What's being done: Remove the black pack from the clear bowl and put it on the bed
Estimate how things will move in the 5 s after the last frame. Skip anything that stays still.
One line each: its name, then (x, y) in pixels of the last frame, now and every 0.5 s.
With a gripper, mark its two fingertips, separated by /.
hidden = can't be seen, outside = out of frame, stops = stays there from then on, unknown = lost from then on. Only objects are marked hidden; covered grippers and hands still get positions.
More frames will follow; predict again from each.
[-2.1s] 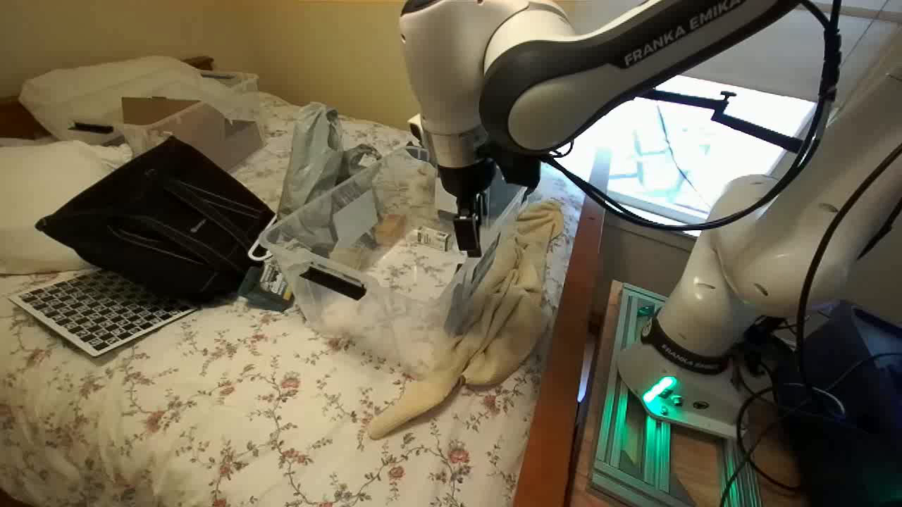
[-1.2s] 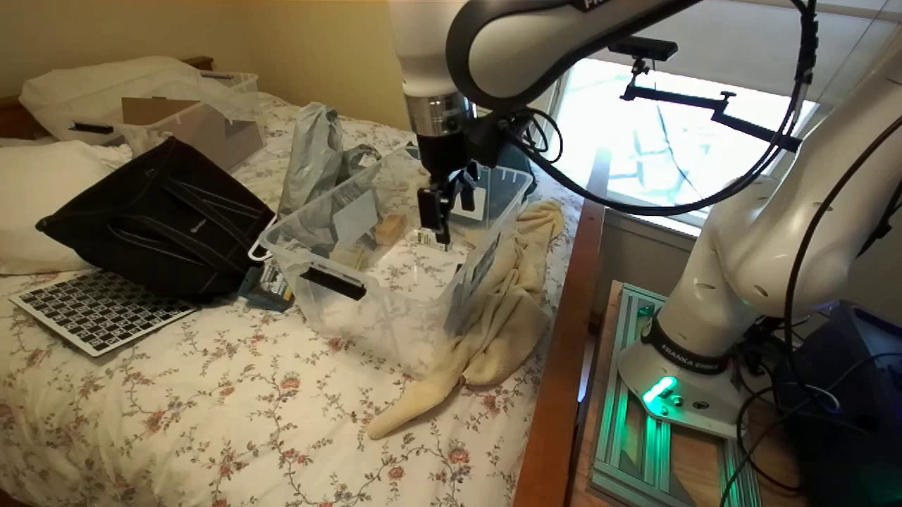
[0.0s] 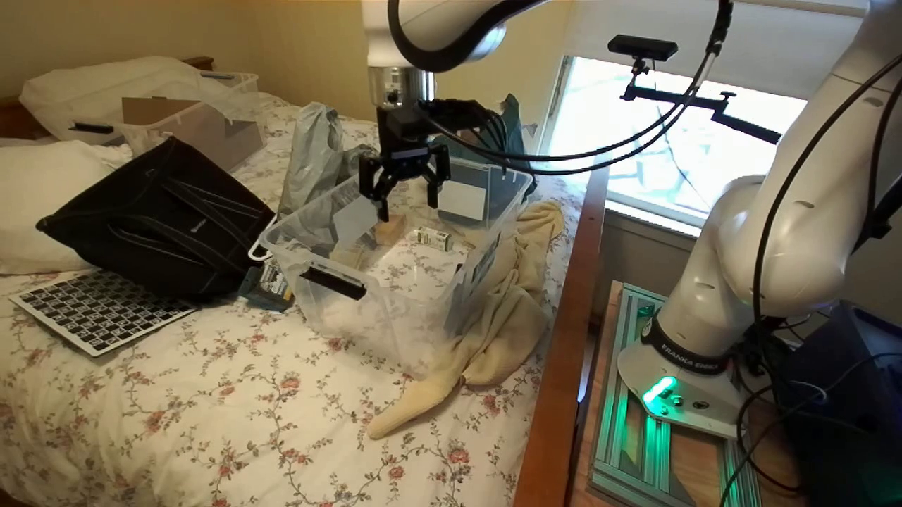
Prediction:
gripper: (432, 205)/(387, 218) (422, 211)/(377, 218) (445, 230)/(404, 237) (458, 243)/(420, 249) (459, 244)/(420, 250) (465, 257)/(427, 264) (470, 266)/(434, 275) (475, 271)/(438, 281) (475, 276)/(439, 286) (469, 283)/(444, 289) (458, 285)/(448, 287)

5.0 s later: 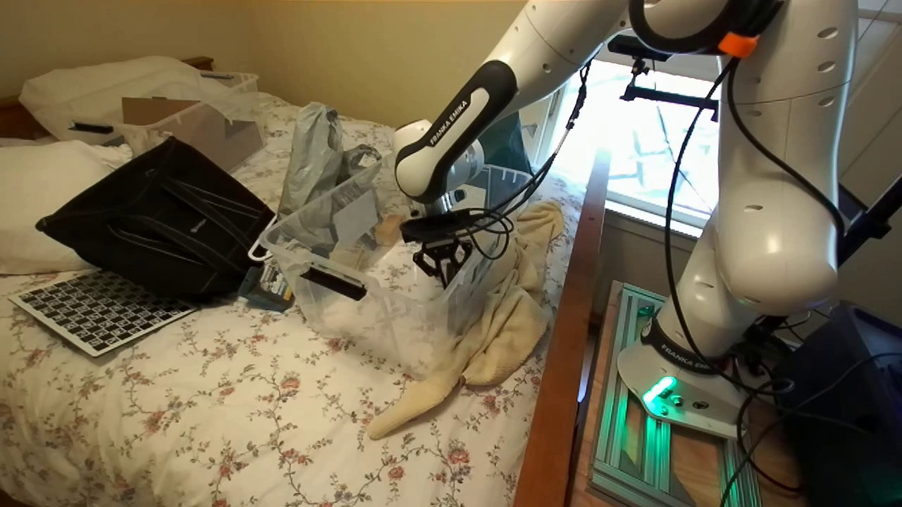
black pack: (462, 294) (460, 296) (441, 300) (421, 305) (420, 306) (420, 306) (420, 306) (420, 306) (420, 306) (420, 306) (427, 303)
gripper: (458, 285)/(448, 287) (454, 285)/(444, 287) (440, 283)/(429, 283) (432, 270)/(421, 269) (436, 266)/(418, 265) (439, 266)/(403, 268) (438, 266)/(403, 276) (428, 269)/(394, 282) (427, 271)/(394, 284) (430, 285)/(398, 299) (429, 294)/(405, 306)

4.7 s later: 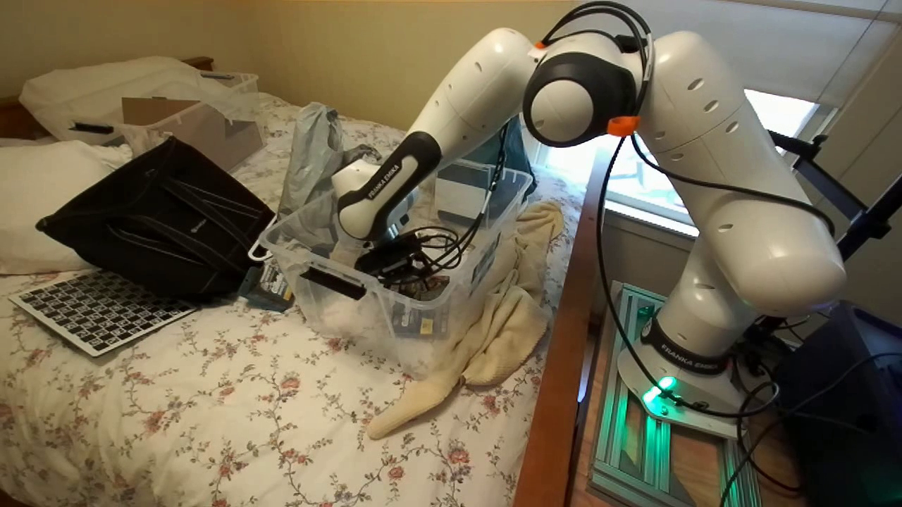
black pack: (420, 306) (433, 302) (437, 299) (440, 297) (443, 294) (441, 293) (440, 292) (436, 289) (429, 285) (421, 282) (413, 281)
gripper: (428, 289)/(397, 303) (428, 296)/(411, 305) (434, 289)/(427, 294) (463, 285)/(449, 300) (457, 292)/(456, 294) (458, 292)/(458, 292) (458, 290)/(458, 290) (448, 294)/(448, 294) (437, 292)/(437, 292) (420, 286)/(420, 286) (412, 283)/(412, 283)

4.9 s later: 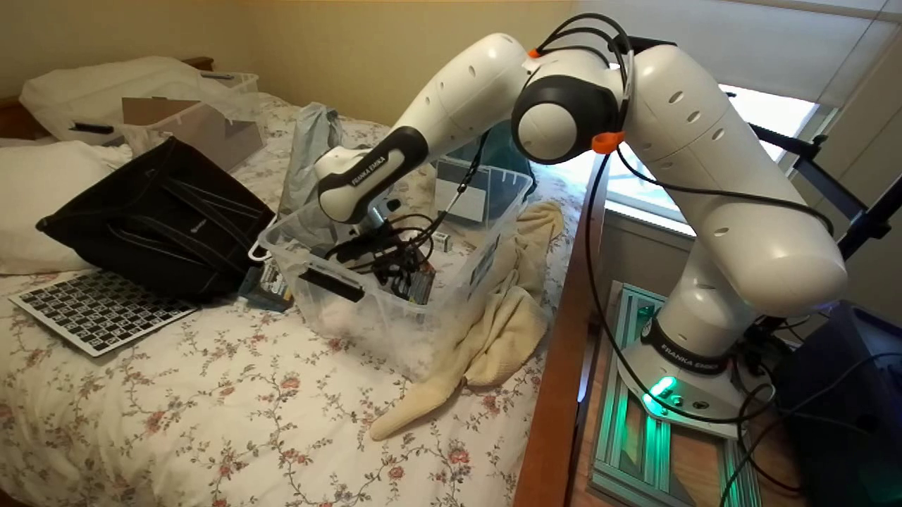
black pack: (414, 282) (409, 279) (404, 275) (408, 268) (417, 262) (421, 252) (425, 244) (426, 242) (431, 233) (443, 199) (425, 168)
gripper: (414, 284)/(414, 284) (405, 280)/(405, 280) (405, 278)/(405, 278) (412, 274)/(412, 274) (414, 273)/(414, 273) (422, 251)/(422, 251) (432, 233)/(432, 233) (433, 231)/(433, 231) (438, 226)/(438, 226) (450, 189)/(450, 189) (432, 151)/(432, 151)

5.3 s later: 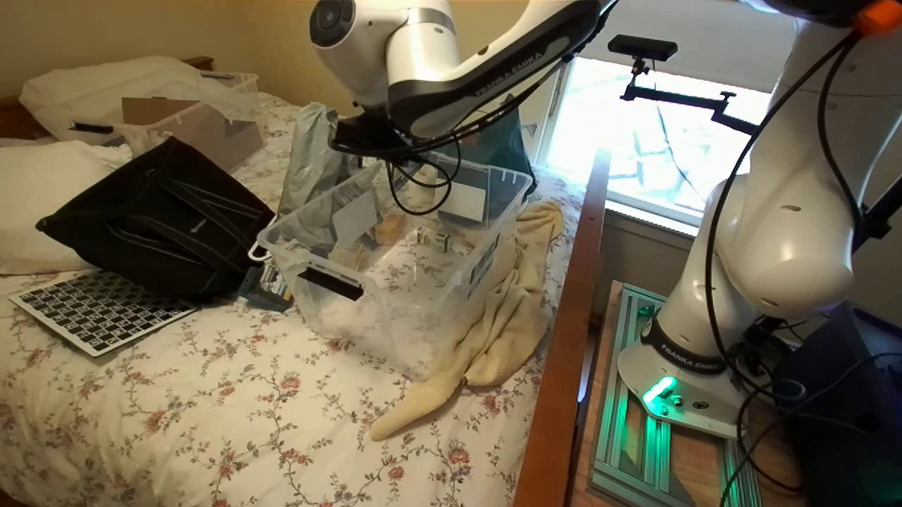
black pack: (416, 151) (403, 149) (384, 149) (357, 150) (328, 163) (324, 166) (312, 171) (301, 187) (287, 230) (276, 263) (276, 263)
gripper: (416, 136)/(416, 136) (406, 132)/(406, 132) (396, 130)/(396, 130) (362, 111)/(362, 111) (333, 116)/(333, 116) (334, 117)/(334, 117) (316, 121)/(316, 121) (296, 134)/(295, 134) (299, 134)/(275, 133) (310, 136)/(267, 138) (316, 145)/(273, 151)

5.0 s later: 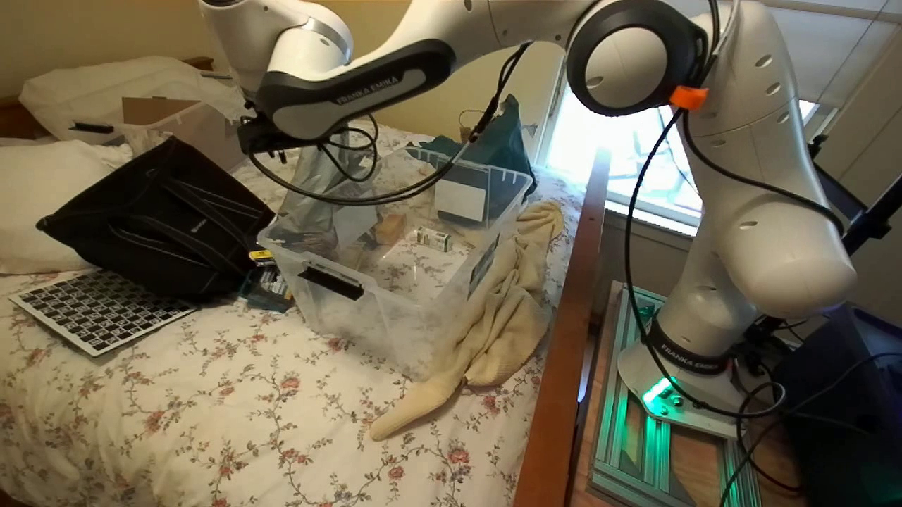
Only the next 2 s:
gripper: (316, 145)/(273, 151) (336, 157)/(295, 167) (350, 164)/(311, 177) (349, 165)/(317, 188) (353, 167)/(328, 194)

